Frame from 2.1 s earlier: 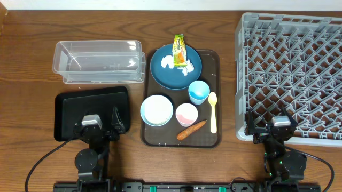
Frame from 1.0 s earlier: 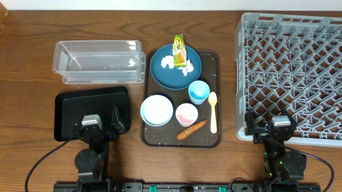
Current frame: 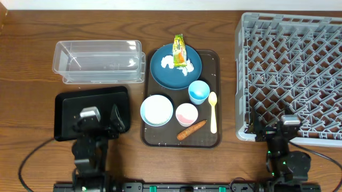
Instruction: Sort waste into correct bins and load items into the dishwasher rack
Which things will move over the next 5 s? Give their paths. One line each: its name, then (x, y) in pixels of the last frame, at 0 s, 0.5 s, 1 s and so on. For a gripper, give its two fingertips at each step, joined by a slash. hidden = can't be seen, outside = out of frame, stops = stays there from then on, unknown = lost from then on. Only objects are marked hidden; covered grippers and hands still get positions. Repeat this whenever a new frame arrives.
white crumpled tissue ball: (167, 62) (167, 62) (167, 62) (167, 62) hidden hidden hidden hidden (171, 50) (154, 42) hidden
robot's left gripper: (89, 109)/(115, 105) (97, 98)/(122, 93) (101, 76)/(126, 72) (134, 39)/(158, 40) (158, 55)/(176, 59) (159, 56)/(173, 60) (157, 57)/(171, 61) (164, 64)/(173, 67) (164, 57)/(167, 58) (130, 49)/(135, 49) (111, 51)/(127, 49)
robot's right gripper: (254, 106)/(285, 105) (257, 86)/(288, 86) (255, 79)/(286, 77) (255, 77)/(286, 76) (255, 80)/(285, 79) stops

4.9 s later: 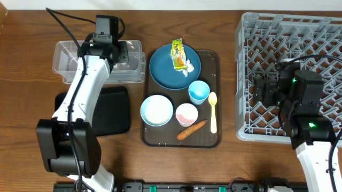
yellow snack wrapper: (178, 54) (178, 54) (178, 54) (178, 54) (148, 36) (131, 53) (128, 59) stops
robot's left gripper: (108, 52)/(124, 51) (141, 44)/(156, 45) (165, 61)/(178, 61) (176, 63)/(177, 63) (145, 43)/(145, 43) (118, 56)/(125, 55) (133, 47)/(146, 46) (171, 56)/(184, 59) (185, 70)/(190, 72) (167, 56)/(168, 56) (117, 50)/(119, 49)

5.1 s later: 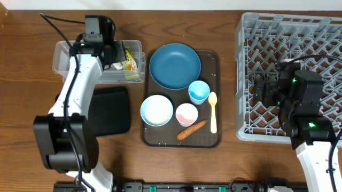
light blue cup: (199, 92) (199, 92) (199, 92) (198, 89) (198, 85) (185, 38) (205, 52) (212, 58) (218, 63) (219, 61) (225, 57)
robot's left gripper: (116, 53)/(120, 53) (124, 51)/(135, 50) (179, 71)/(188, 74) (192, 88)/(196, 90) (190, 79)/(190, 79) (175, 38)/(176, 38) (196, 51)/(196, 51) (207, 59)/(207, 59) (210, 62)/(211, 62) (210, 60)/(211, 60) (185, 66)/(187, 66)
robot's right gripper: (255, 81)/(285, 80) (255, 81)/(285, 80) (255, 81)/(285, 80) (255, 81)/(285, 80) (257, 82)/(288, 82) (235, 64)/(257, 54) (219, 78)/(224, 53) (218, 79)/(222, 53) (217, 77)/(220, 55) (217, 74)/(219, 57) (219, 63)/(227, 57)

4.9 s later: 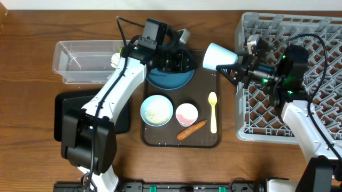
light blue cup: (219, 58) (248, 55) (317, 66) hidden hidden (340, 112) (341, 112) hidden hidden hidden hidden
pink cup: (186, 115) (186, 115) (186, 115) (186, 115) (186, 115) (186, 115) (186, 115) (186, 115) (186, 115) (184, 105) (186, 66)
robot's left gripper: (194, 65)/(197, 65) (150, 61)/(154, 61) (145, 60)/(148, 60) (144, 60)/(148, 60) (144, 60)/(148, 60) (141, 60)/(151, 60) (149, 70)/(159, 71) (168, 96)/(178, 99) (172, 110)/(181, 114) (177, 110)/(178, 110) (173, 53)/(174, 53)
robot's right gripper: (217, 66)/(223, 57) (237, 62)/(251, 60) (315, 68)/(334, 76) outside outside outside (329, 71)/outside (270, 60)/(296, 66) (265, 62)/(290, 68) (265, 63)/(290, 68) (266, 54)/(291, 58)

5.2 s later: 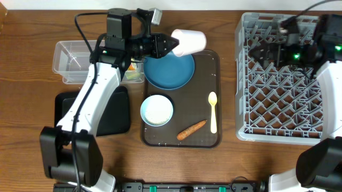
pink cup: (189, 42) (199, 50) (202, 54) (213, 53) (224, 52) (269, 76) (313, 99) (318, 108) (314, 112) stops
robot's left gripper: (180, 41)/(181, 41) (190, 49)/(190, 50) (194, 53)/(194, 53) (193, 52)/(194, 53) (171, 61)/(181, 59) (140, 62)/(157, 62) (135, 60)/(153, 60) (134, 60)/(153, 60) (133, 63)/(151, 63) (117, 72)/(137, 71) (110, 72)/(131, 71)
robot's right gripper: (246, 54)/(265, 48) (209, 67)/(213, 42) (203, 65)/(203, 45) (203, 63)/(204, 49) (228, 58)/(239, 52) (301, 70)/(318, 74) (320, 98)/(336, 105) (313, 99)/(336, 111) (310, 80)/(332, 92) (233, 35)/(253, 33) (189, 62)/(203, 60)

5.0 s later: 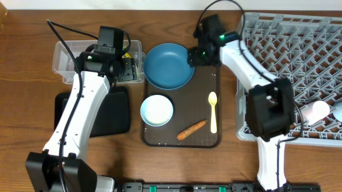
dark blue plate: (169, 66) (179, 61) (234, 32) (311, 21) (328, 39) hidden hidden (310, 60) (304, 58) (298, 56) (298, 56)
robot's right gripper: (189, 62)/(203, 60) (199, 62)/(199, 62) (273, 11)/(273, 11) outside outside outside (325, 40)/(337, 35) (301, 39)/(328, 35) (243, 42)/(264, 38) (197, 95)/(214, 91) (201, 111)/(219, 109)

